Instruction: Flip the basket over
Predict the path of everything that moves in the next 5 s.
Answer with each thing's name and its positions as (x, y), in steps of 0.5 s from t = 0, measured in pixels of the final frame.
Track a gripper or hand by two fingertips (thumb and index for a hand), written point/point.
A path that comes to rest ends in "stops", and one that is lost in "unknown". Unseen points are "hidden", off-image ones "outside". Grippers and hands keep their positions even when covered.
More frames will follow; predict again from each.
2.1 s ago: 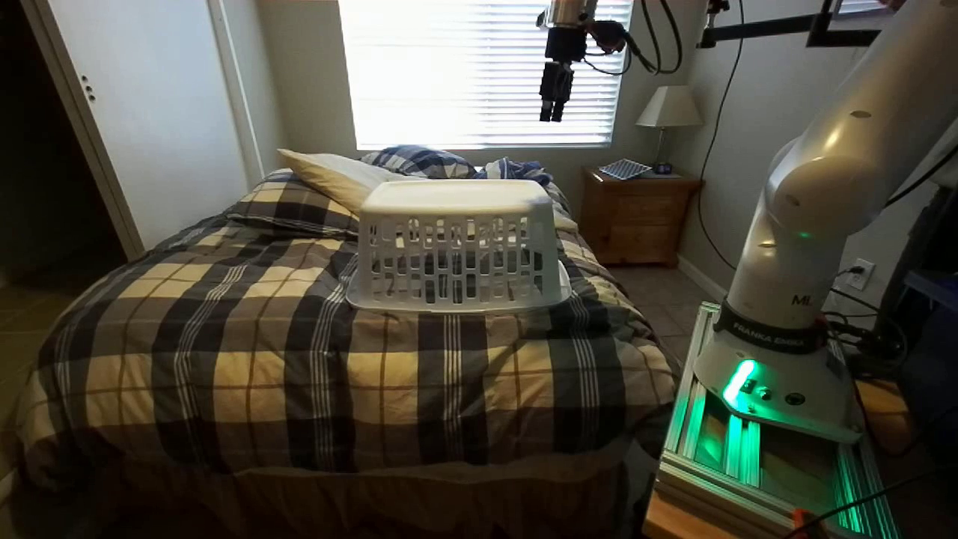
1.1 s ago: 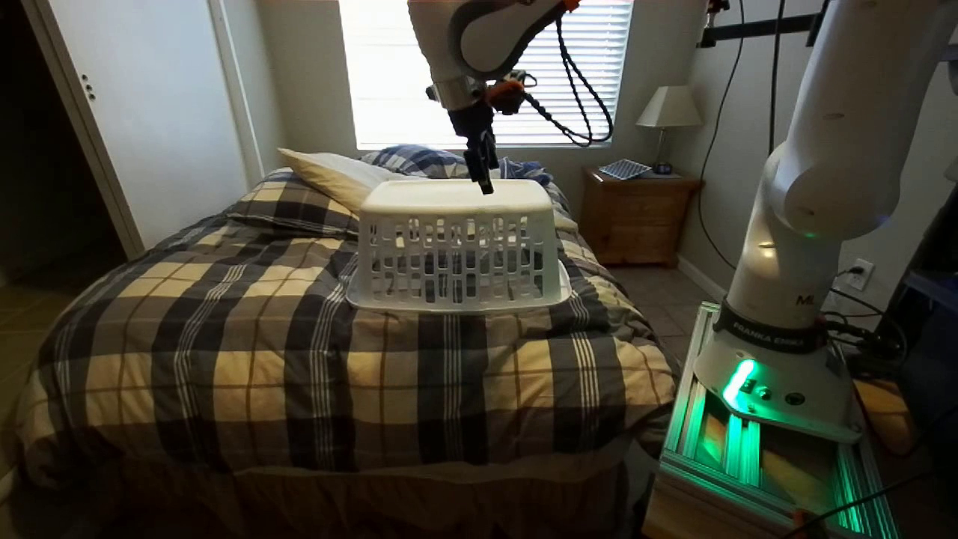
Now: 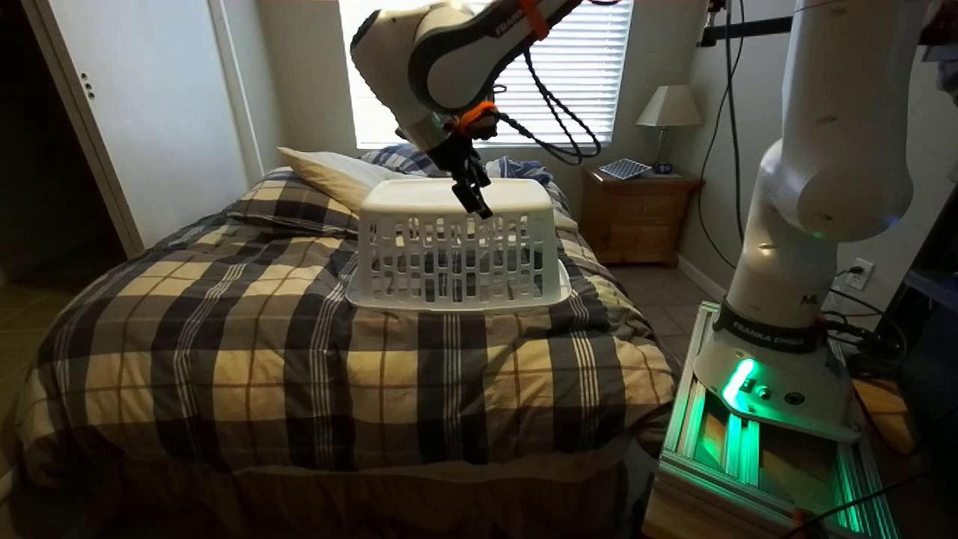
gripper: (486, 185)/(488, 215) (481, 200)/(485, 236) (481, 198)/(485, 234) (481, 198)/(485, 235) (467, 218)/(467, 256) (451, 242)/(448, 279) (454, 249)/(450, 285) (466, 265)/(465, 301) (462, 274)/(461, 311) stops

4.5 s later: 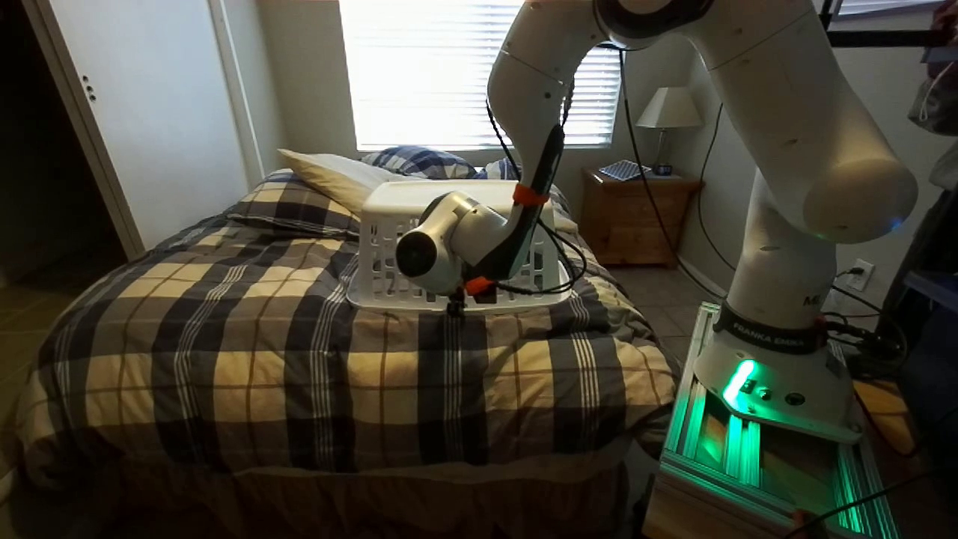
white laundry basket: (458, 246) (458, 246) (458, 246) (458, 246) (458, 246) (459, 244) (460, 243) (460, 242) (459, 235) (458, 219) (459, 208)
gripper: (462, 269)/(462, 304) (462, 274)/(462, 309) (459, 307)/(461, 342) (453, 300)/(455, 336) (451, 287)/(453, 322) (454, 286)/(456, 321) (458, 280)/(459, 314) (461, 286)/(461, 306) (458, 283)/(458, 297) (458, 261)/(456, 275) (460, 239)/(458, 250)

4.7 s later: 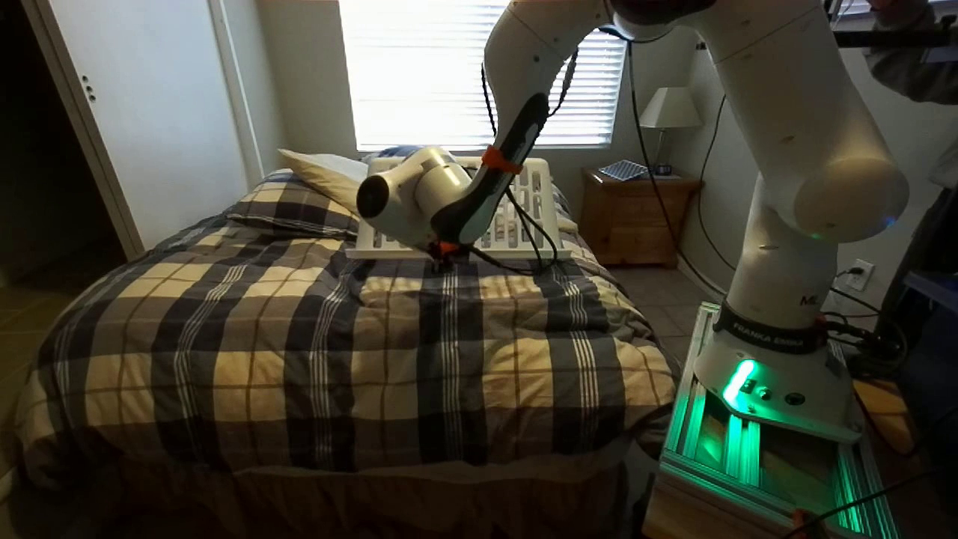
white laundry basket: (458, 210) (460, 207) (461, 204) (474, 197) (499, 192) (492, 191) (486, 196) (505, 181) stops
gripper: (459, 244)/(456, 263) (461, 239)/(459, 248) (461, 236)/(460, 244) (472, 205)/(469, 213) (482, 173)/(479, 180) (476, 169)/(474, 177) (469, 126)/(468, 155) (464, 155)/(467, 190) (462, 193)/(466, 226) (462, 192)/(466, 225) (467, 180)/(468, 213)

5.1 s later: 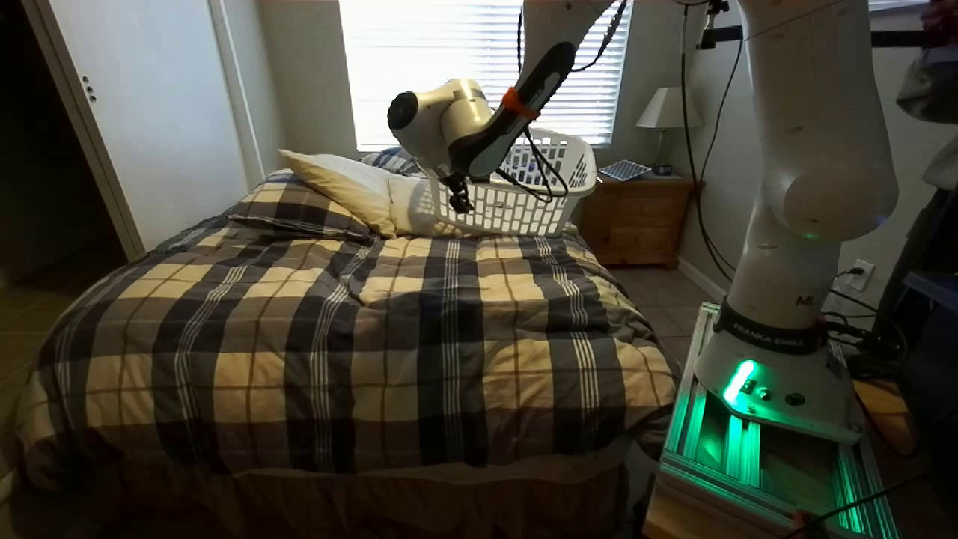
white laundry basket: (506, 178) (506, 178) (506, 178) (506, 178) (505, 178) (499, 182) (487, 195) (476, 213) (472, 225) stops
human hand: outside (885, 21)/(868, 38) (864, 50)/(849, 65) (849, 69)/(835, 83) (859, 58)/(842, 74) (876, 42)/(858, 58) outside outside outside outside outside
gripper: (470, 175)/(469, 207) (489, 158)/(484, 186) (506, 155)/(502, 182) (504, 169)/(501, 194) (501, 180)/(500, 193) (490, 188)/(489, 196) (476, 191)/(475, 199) (470, 214)/(470, 222) (470, 223)/(471, 231) (468, 187)/(468, 208) (472, 97)/(463, 122)

